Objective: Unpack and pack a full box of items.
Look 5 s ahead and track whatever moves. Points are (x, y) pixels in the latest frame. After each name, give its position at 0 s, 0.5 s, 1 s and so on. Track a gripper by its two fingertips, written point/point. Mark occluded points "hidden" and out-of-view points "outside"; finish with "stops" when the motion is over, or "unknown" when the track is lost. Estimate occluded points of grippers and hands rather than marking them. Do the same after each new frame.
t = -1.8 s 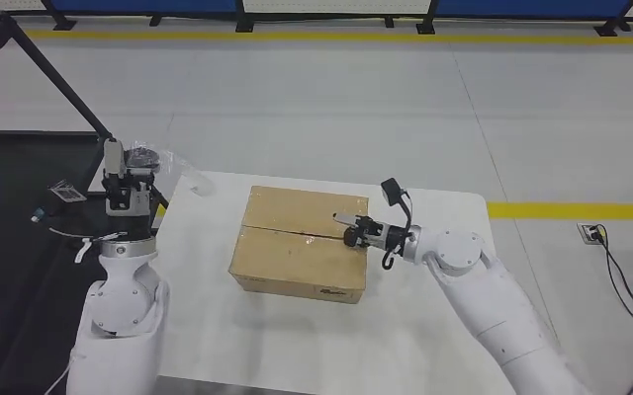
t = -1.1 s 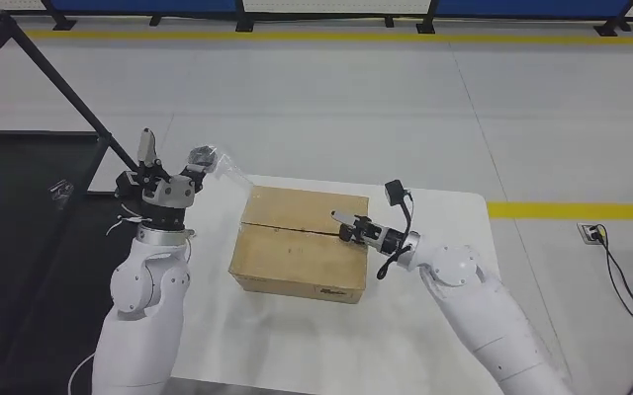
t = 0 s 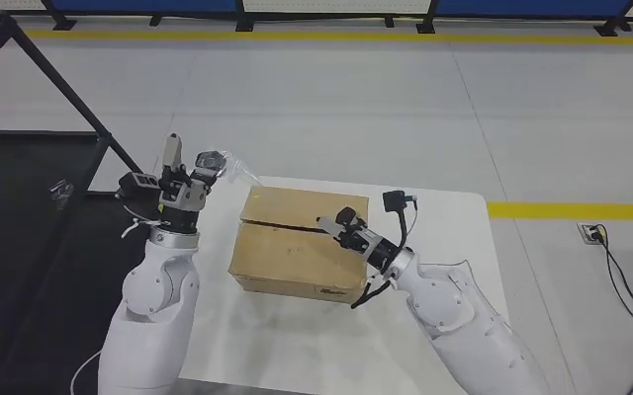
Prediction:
clear tape strip: (236, 167) (244, 167) (267, 164) (274, 164) (273, 164) (274, 165) (277, 165) (280, 166) (282, 167) stops
robot's left gripper: (218, 157)/(172, 138) (231, 155)/(189, 136) (246, 148)/(211, 132) (253, 148)/(217, 132) (256, 149)/(219, 131) (250, 149)/(206, 127) (254, 153)/(210, 131) (260, 154)/(220, 132) stops
robot's right gripper: (318, 221)/(341, 215) (286, 239)/(326, 214) (250, 237)/(321, 206) (262, 220)/(329, 201) (274, 214)/(337, 202) (284, 215)/(334, 203) (288, 207)/(342, 202) (288, 209)/(348, 208) (294, 212)/(358, 211) (293, 216)/(362, 214) (309, 210)/(325, 208)

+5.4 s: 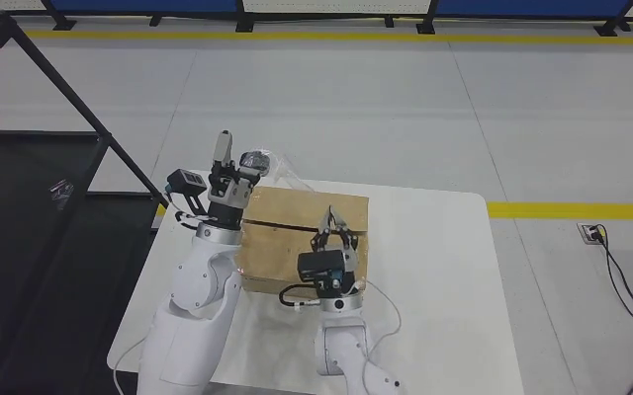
clear tape strip: (285, 173) (300, 176) (308, 177) (315, 172) (319, 165) (322, 159) (324, 153) (320, 153) (314, 160) (309, 169) (307, 172)
robot's left gripper: (260, 157)/(223, 134) (257, 162)/(222, 139) (259, 166)/(232, 145) (256, 173)/(245, 158) (229, 167)/(198, 148) (235, 175)/(204, 155) (269, 187)/(254, 175) (266, 182)/(251, 170) (268, 171)/(262, 165) (273, 167)/(269, 163) (277, 161)/(274, 158)
robot's right gripper: (328, 205)/(329, 204) (359, 189)/(360, 189) (370, 184)/(371, 184) (381, 178)/(382, 178) (389, 175)/(390, 175) (387, 177)/(388, 177) (375, 179)/(376, 179) (367, 184)/(367, 184) (363, 195)/(363, 195) (352, 202)/(353, 203) (352, 205)/(353, 205)

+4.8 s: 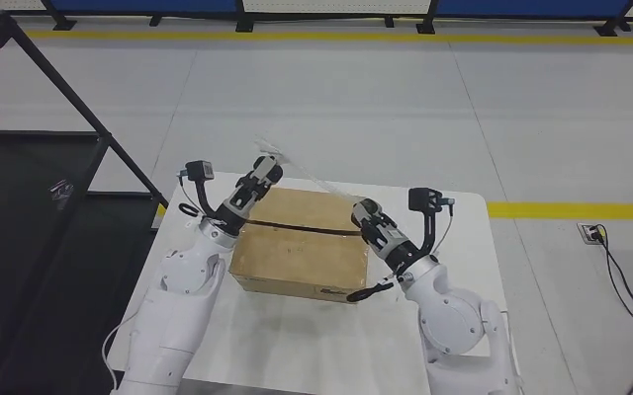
clear tape strip: (307, 173) (307, 172) (319, 169) (325, 182) (329, 185) (330, 186) (325, 185) (322, 180) (323, 175) (320, 171) (312, 173)
robot's left gripper: (274, 162)/(271, 158) (280, 160)/(278, 158) (282, 161)/(282, 161) (283, 173)/(282, 173) (279, 178)/(279, 178) (274, 189)/(275, 189) (248, 188)/(256, 185) (221, 191)/(230, 185) (231, 194)/(223, 183) (247, 207)/(220, 194) (275, 214)/(252, 199)
robot's right gripper: (353, 204)/(354, 204) (352, 204)/(352, 204) (363, 198)/(363, 199) (378, 191)/(379, 191) (389, 188)/(390, 188) (400, 185)/(400, 186) (398, 182)/(398, 182) (399, 178)/(399, 178) (387, 163)/(388, 163) (369, 160)/(369, 160) (363, 163)/(364, 163)

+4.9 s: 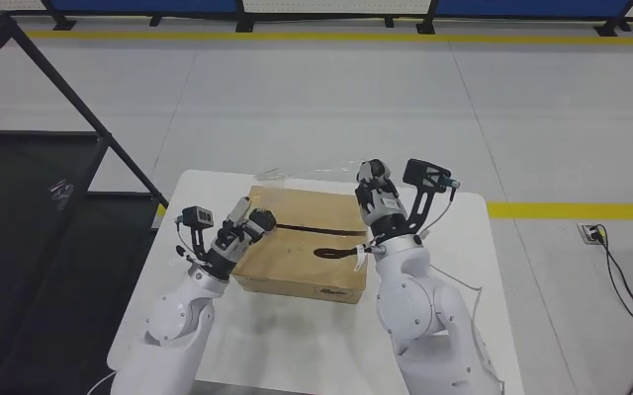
clear tape strip: (311, 172) (315, 176) (311, 181) (299, 189) (268, 203) (275, 189) (279, 169) (289, 162) (300, 165) (302, 170) (298, 177)
robot's left gripper: (269, 215)/(245, 199) (275, 199)/(269, 195) (259, 191)/(259, 191) (248, 187)/(248, 187) (246, 187)/(246, 187) (259, 155)/(259, 155) (261, 128)/(261, 128) (270, 122)/(270, 121) (288, 128)/(287, 127) (282, 129)/(282, 128) (250, 138)/(249, 138)
robot's right gripper: (363, 162)/(363, 162) (367, 165)/(367, 165) (367, 165)/(384, 173) (361, 167)/(404, 189) (340, 183)/(389, 190) (325, 212)/(360, 201) (311, 231)/(347, 209) (308, 247)/(347, 217) (270, 244)/(319, 211) (287, 214)/(288, 214) (295, 224)/(295, 224)

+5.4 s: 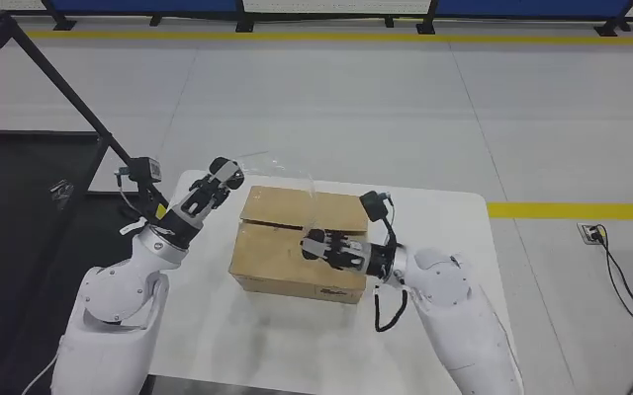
clear tape strip: (295, 183) (294, 192) (292, 193) (289, 207) (282, 219) (277, 227) (274, 224) stops
robot's left gripper: (236, 162)/(236, 162) (234, 177)/(234, 177) (235, 187)/(235, 186) (236, 214)/(236, 214) (231, 215)/(231, 215) (237, 217)/(237, 217) (231, 210)/(231, 210) (233, 214)/(233, 214) (230, 215)/(230, 215) (221, 216)/(235, 209) (204, 219)/(233, 204)
robot's right gripper: (300, 242)/(301, 242) (309, 258)/(308, 257) (305, 257)/(305, 257) (311, 252)/(311, 253) (309, 251)/(308, 252) (302, 253)/(302, 254) (301, 245)/(301, 245) (302, 231)/(302, 231) (303, 228)/(303, 228) (306, 222)/(306, 222) (311, 220)/(311, 220)

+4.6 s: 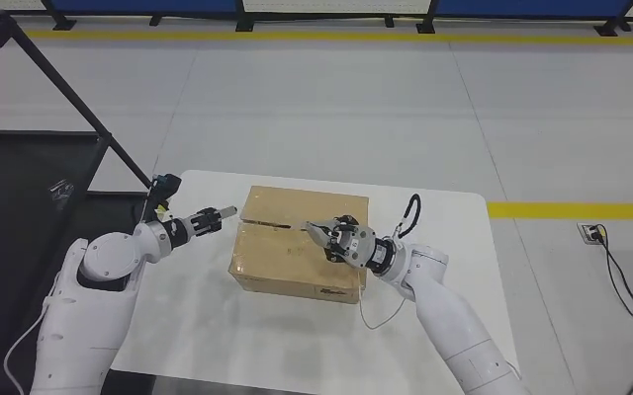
clear tape strip: (274, 222) (275, 221) (275, 221) (274, 221) (277, 217) (281, 213) (285, 209) (291, 206) (299, 200) (302, 203) (305, 205)
robot's left gripper: (216, 218)/(237, 208) (209, 217)/(232, 201) (215, 197)/(228, 184) (242, 196)/(240, 183) (270, 215)/(283, 201) (274, 220)/(292, 208) (276, 218)/(293, 205) (277, 218)/(293, 204) (279, 218)/(296, 204) (280, 220)/(297, 206) (281, 222)/(299, 208)
robot's right gripper: (307, 222)/(307, 222) (312, 221)/(312, 221) (308, 220)/(307, 221) (306, 218)/(305, 219) (309, 214)/(309, 215) (305, 209)/(305, 209) (313, 199)/(313, 199) (323, 194)/(322, 196) (348, 173)/(314, 229) (351, 176)/(316, 234) (359, 183)/(324, 240)

